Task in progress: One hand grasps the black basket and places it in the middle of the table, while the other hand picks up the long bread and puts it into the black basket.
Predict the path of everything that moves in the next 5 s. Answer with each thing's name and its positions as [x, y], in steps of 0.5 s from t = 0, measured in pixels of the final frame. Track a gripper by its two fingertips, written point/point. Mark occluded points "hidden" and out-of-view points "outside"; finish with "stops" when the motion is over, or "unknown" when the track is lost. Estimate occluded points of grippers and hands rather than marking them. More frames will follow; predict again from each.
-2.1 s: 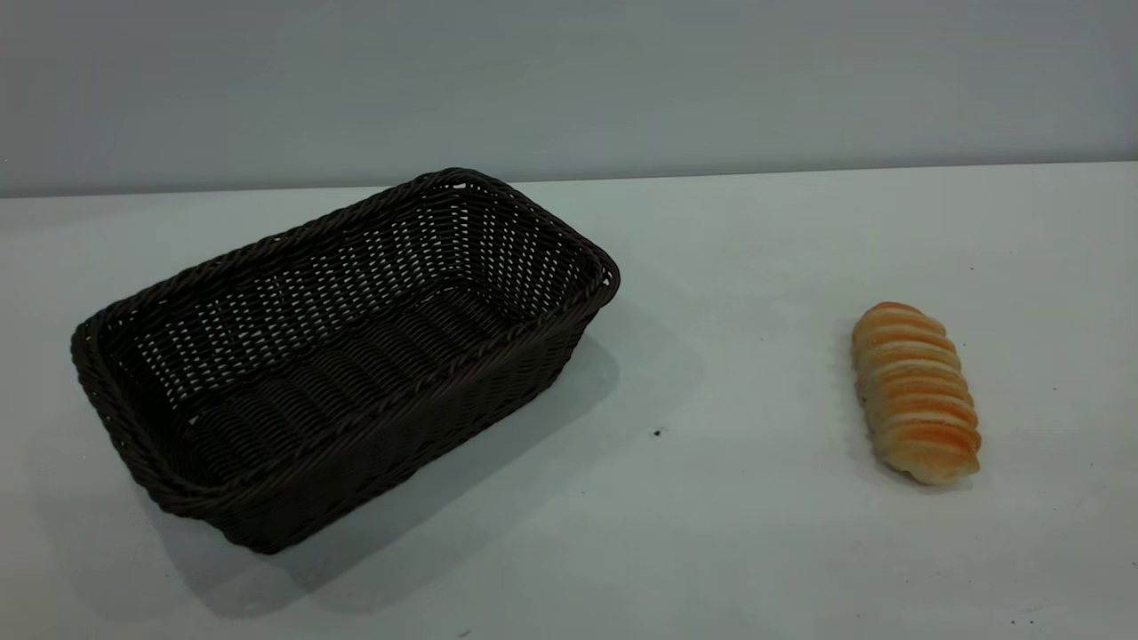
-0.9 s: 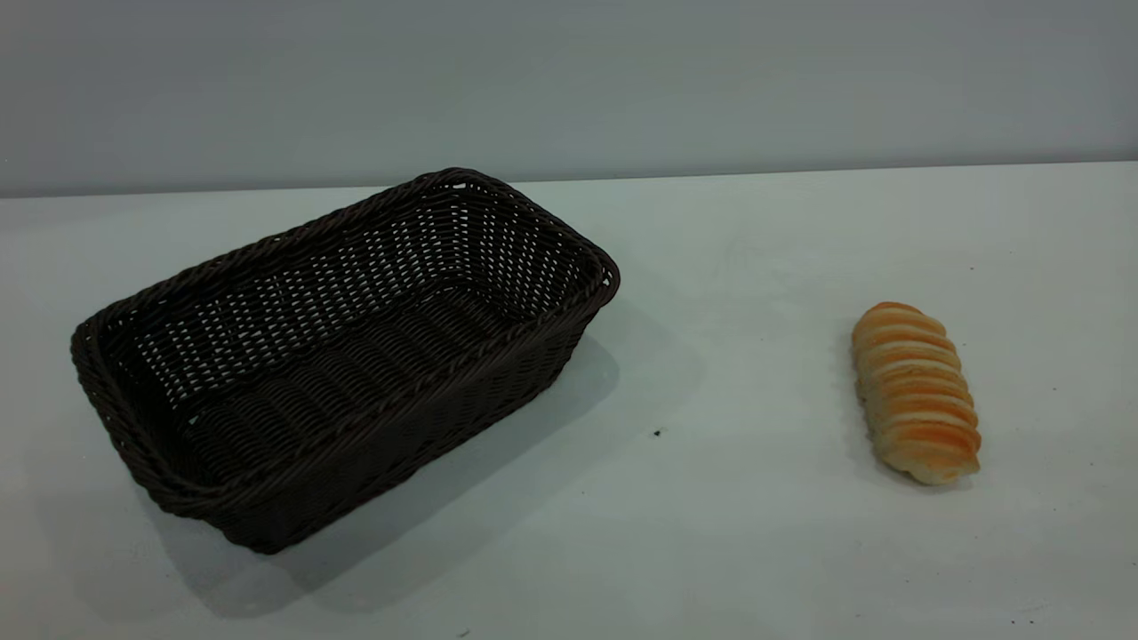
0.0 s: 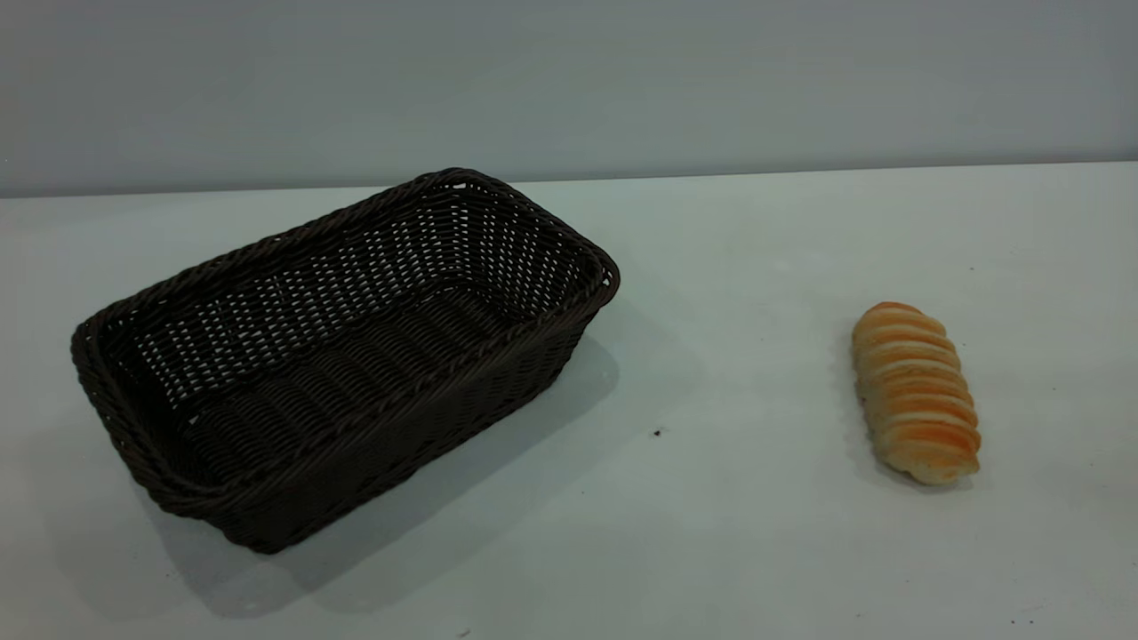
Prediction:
black wicker basket: [345, 359] [345, 359] [345, 359] [345, 359] [345, 359] [382, 358] [435, 356] [489, 354] stops
robot's left gripper: outside outside outside/[65, 327] [37, 374]/[122, 344] [107, 463]/[185, 436] [199, 446]/[220, 436] [237, 317]/[257, 313] [326, 370]/[344, 367] [258, 326]/[320, 320] [72, 57]/[155, 58] outside
robot's right gripper: outside outside outside outside outside outside outside outside outside outside [914, 302]/[976, 300]

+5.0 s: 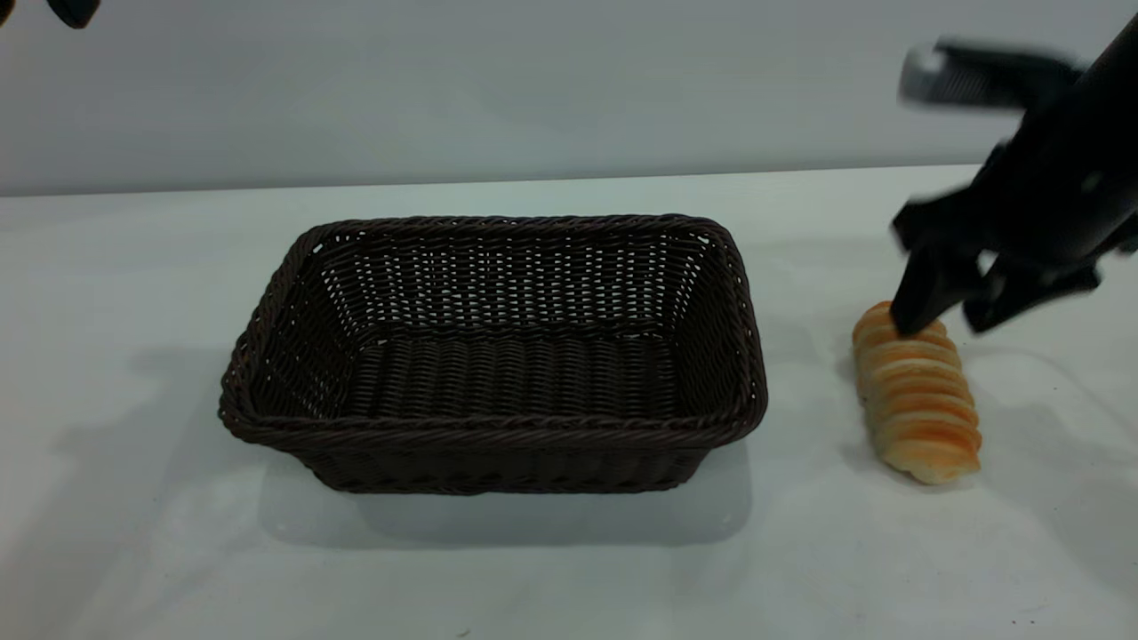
long ridged bread: [916, 393] [915, 384] [755, 260] [616, 335] [635, 377] stops
robot's left gripper: outside/[79, 0] outside/[71, 12] outside/[72, 12] outside/[70, 14] outside outside outside outside outside outside outside
robot's right gripper: [908, 318]/[969, 315] [917, 385]/[935, 383] [738, 154]/[743, 154] [633, 250]/[669, 242] [1109, 3]/outside outside outside outside outside outside outside

